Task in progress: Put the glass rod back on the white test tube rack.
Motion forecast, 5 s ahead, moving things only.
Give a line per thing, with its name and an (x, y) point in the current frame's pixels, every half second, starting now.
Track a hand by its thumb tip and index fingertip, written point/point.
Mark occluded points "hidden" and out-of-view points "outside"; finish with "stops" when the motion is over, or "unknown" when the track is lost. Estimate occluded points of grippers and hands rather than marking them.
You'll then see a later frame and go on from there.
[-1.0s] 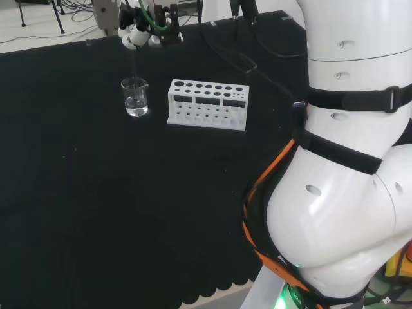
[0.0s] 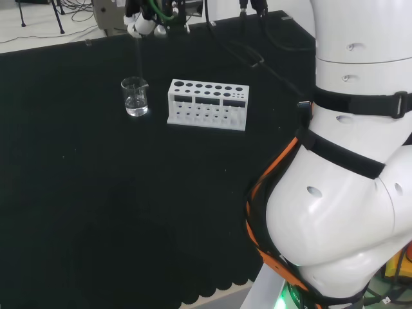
clear glass rod: (139, 57) (147, 43) (154, 30) (161, 24) (166, 26) (172, 28) (176, 36) (177, 39) (177, 41) (177, 44) (178, 53)
five-fingered robot hand: (136, 35)/(133, 29) (144, 21)/(141, 16) (152, 6)/(149, 3) (159, 1)/(156, 0) (165, 3)/(161, 0) (170, 6)/(166, 1) (174, 14)/(171, 8) (175, 18)/(172, 11) (175, 21)/(171, 14) (175, 24)/(172, 17) (177, 33)/(173, 27)

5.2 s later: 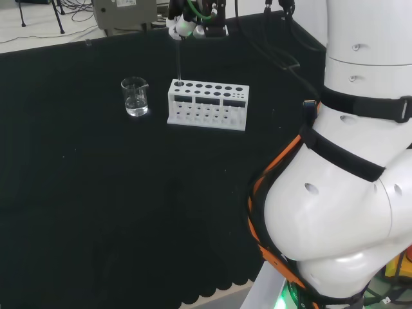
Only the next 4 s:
clear glass rod: (178, 57) (180, 68) (182, 72) stops
five-fingered robot hand: (177, 37)/(173, 32) (178, 47)/(174, 41) (182, 52)/(178, 47) (183, 52)/(180, 46) (185, 55)/(182, 49) (182, 53)/(178, 48) (182, 58)/(178, 43) (183, 58)/(182, 38) (184, 53)/(183, 33)

